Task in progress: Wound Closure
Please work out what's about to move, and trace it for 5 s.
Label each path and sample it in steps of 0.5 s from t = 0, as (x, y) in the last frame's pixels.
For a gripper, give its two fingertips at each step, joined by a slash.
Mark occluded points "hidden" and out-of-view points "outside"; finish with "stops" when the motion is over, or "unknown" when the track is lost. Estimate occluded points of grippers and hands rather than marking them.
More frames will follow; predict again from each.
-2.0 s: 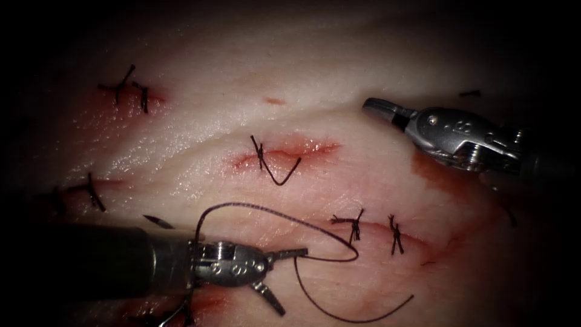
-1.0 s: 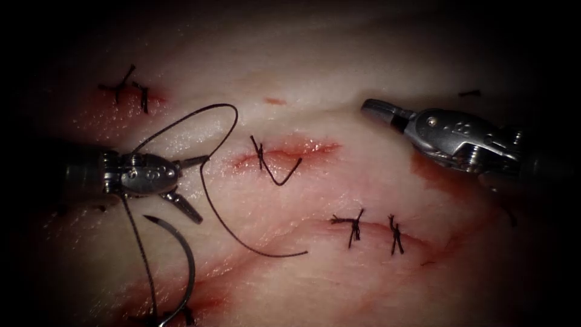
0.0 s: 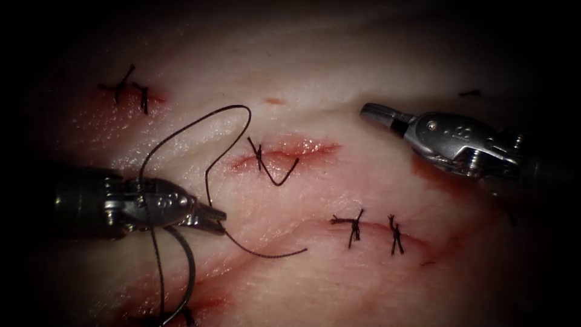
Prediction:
long black suture thread: (208, 198) (231, 202) (227, 200) (222, 199) (217, 198) (217, 198) (217, 198) (216, 198) (214, 197) (205, 195) (212, 195)
short black thread piece: (285, 174) (285, 174) (280, 170) (274, 167) (269, 163) (264, 164) (260, 165) (258, 176) (257, 196) (257, 197) (242, 203)
left gripper: (226, 215)/(223, 232) (307, 149)/(314, 184) (300, 146)/(306, 171) (294, 143)/(297, 158) (288, 140)/(289, 145) (276, 146)/(277, 152) (265, 153)/(265, 158) (265, 168)/(266, 173) (267, 192)/(268, 198) (268, 193)/(269, 199) (253, 200)/(254, 207)
right gripper: (364, 105)/(360, 113) (362, 108)/(359, 115) (357, 113)/(354, 121) (353, 118)/(349, 126) (348, 123)/(344, 131) (304, 131)/(297, 154) (260, 139)/(251, 178) (232, 145)/(225, 188) (221, 144)/(221, 188) (206, 163)/(205, 171) (222, 153)/(219, 195)

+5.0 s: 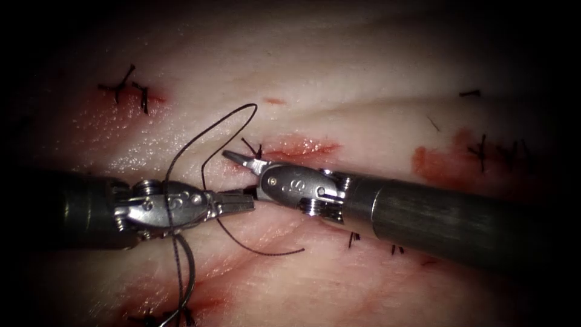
curved suture needle: (183, 267) (183, 267) (183, 267) (183, 267) (183, 267) (183, 267) (185, 267) (187, 268) (190, 269) (220, 252) (268, 223)
long black suture thread: (212, 195) (221, 193) (223, 193) (223, 193) (225, 193) (227, 194) (228, 193) (231, 191) (235, 188) (235, 173) (235, 150)
short black thread piece: (242, 203) (170, 154) (125, 124) (108, 139) stops
left gripper: (253, 200)/(254, 207) (180, 149)/(181, 156) (135, 120)/(136, 124) (121, 117)/(132, 163) (87, 108)/(100, 154) (113, 135)/(122, 175) (172, 192)/(174, 219) (178, 210)/(177, 231) (185, 228)/(181, 243) (218, 215)/(215, 229) (269, 181)/(269, 199)
right gripper: (222, 153)/(219, 195) (306, 149)/(301, 195) (353, 128)/(344, 172) (355, 125)/(345, 170) (357, 128)/(348, 173) (361, 131)/(352, 175) (362, 134)/(352, 178) (359, 136)/(349, 179) (355, 137)/(345, 181) (358, 136)/(348, 180) (364, 133)/(355, 178)

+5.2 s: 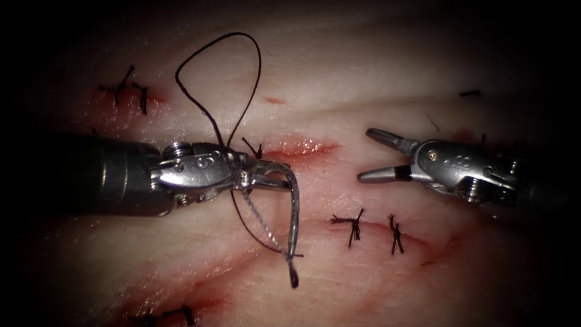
curved suture needle: (287, 211) (298, 156) (293, 149) (294, 150) (296, 157) (298, 162) (300, 167) (303, 163) (326, 134) (324, 117) (308, 117)
long black suture thread: (234, 141) (231, 113) (230, 104) (229, 105) (229, 108) (230, 110) (230, 112) (233, 110) (247, 104) (237, 102) (217, 108)
left gripper: (289, 168)/(290, 186) (315, 158)/(314, 169) (324, 165)/(323, 174) (326, 165)/(324, 172) (328, 168)/(327, 174) (331, 171)/(330, 178) (332, 174)/(332, 182) (336, 169)/(335, 179) (316, 157)/(326, 201) (308, 167)/(317, 207) (304, 185)/(310, 210)
right gripper: (367, 132)/(358, 177) (361, 118)/(351, 165) (341, 111)/(329, 160) (327, 107)/(313, 155) (316, 107)/(301, 152) (303, 108)/(291, 152) (294, 108)/(284, 153) (288, 121)/(284, 145) (307, 102)/(305, 118) (304, 88)/(302, 104) (289, 86)/(287, 102)

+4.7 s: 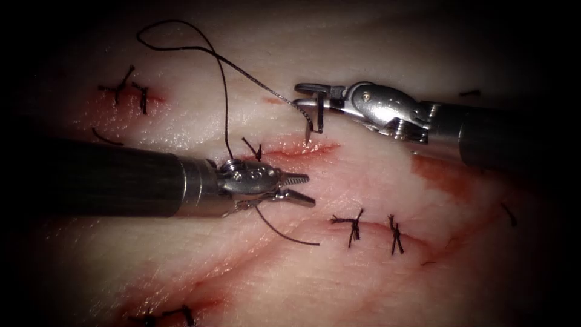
curved suture needle: (315, 115) (304, 118) (300, 122) (294, 138) (297, 160) (298, 172) (296, 174) (292, 174) (289, 174) (280, 174) (279, 175)
long black suture thread: (226, 104) (212, 112) (211, 117) (205, 134) (210, 147) (212, 151) (211, 151) (210, 151) (208, 152) (203, 152) (203, 153)
left gripper: (309, 178)/(314, 203) (301, 190)/(308, 215) (301, 190)/(307, 215) (290, 188)/(296, 212) (264, 186)/(270, 208) (252, 185)/(257, 206) (251, 185)/(256, 205) (250, 184)/(255, 203) (250, 183)/(254, 202) (262, 187)/(266, 200) (262, 184)/(266, 196)
right gripper: (295, 86)/(293, 103) (285, 86)/(283, 101) (284, 87)/(282, 103) (277, 102)/(276, 117) (281, 124)/(279, 138) (282, 136)/(280, 150) (279, 140)/(277, 154) (276, 144)/(274, 158) (273, 148)/(271, 162) (269, 153)/(267, 165) (269, 157)/(267, 169)

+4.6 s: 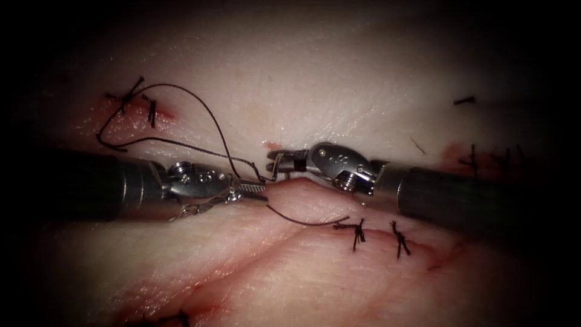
curved suture needle: (278, 174) (279, 175) (280, 176) (281, 177) (281, 177) (284, 178) (288, 183) (286, 189) (289, 192) (300, 185) (306, 173)
long black suture thread: (202, 153) (203, 153) (204, 154) (204, 154) (204, 154) (206, 155) (207, 156) (205, 157) (208, 156) (216, 152) (219, 146)
left gripper: (264, 187)/(268, 200) (262, 183)/(265, 195) (259, 179)/(263, 190) (257, 176)/(261, 186) (259, 177)/(262, 187) (260, 179)/(262, 189) (260, 180)/(262, 189) (260, 182)/(262, 189) (264, 183)/(266, 188) (287, 190)/(289, 195) (310, 201)/(310, 207)
right gripper: (268, 154)/(266, 166) (269, 157)/(268, 169) (270, 160)/(269, 172) (271, 163)/(271, 174) (271, 163)/(271, 175) (272, 165)/(272, 178) (272, 171)/(273, 182) (272, 177)/(271, 184) (277, 180)/(276, 186) (288, 175)/(287, 184) (293, 161)/(291, 173)

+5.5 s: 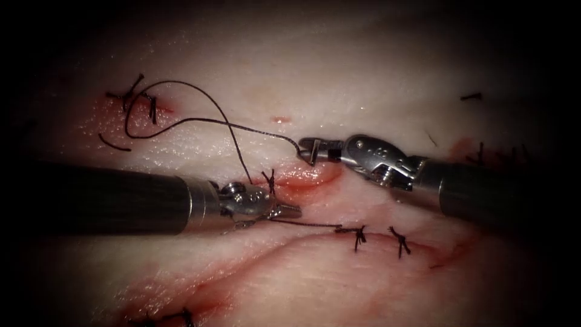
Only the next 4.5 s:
curved suture needle: (312, 157) (312, 147) (309, 134) (308, 126) (308, 121) (307, 116) (309, 111) (311, 106) (309, 114) (303, 131)
long black suture thread: (221, 144) (219, 132) (220, 123) (220, 119) (220, 116) (221, 114) (226, 104) (232, 92) stops
right gripper: (299, 143)/(298, 154) (297, 132)/(295, 144) (295, 119)/(294, 132) (295, 112)/(293, 125) (294, 107)/(293, 120) (293, 102)/(292, 115) (293, 99)/(292, 111) (293, 98)/(292, 107) (290, 109)/(289, 117) (284, 129)/(283, 135)

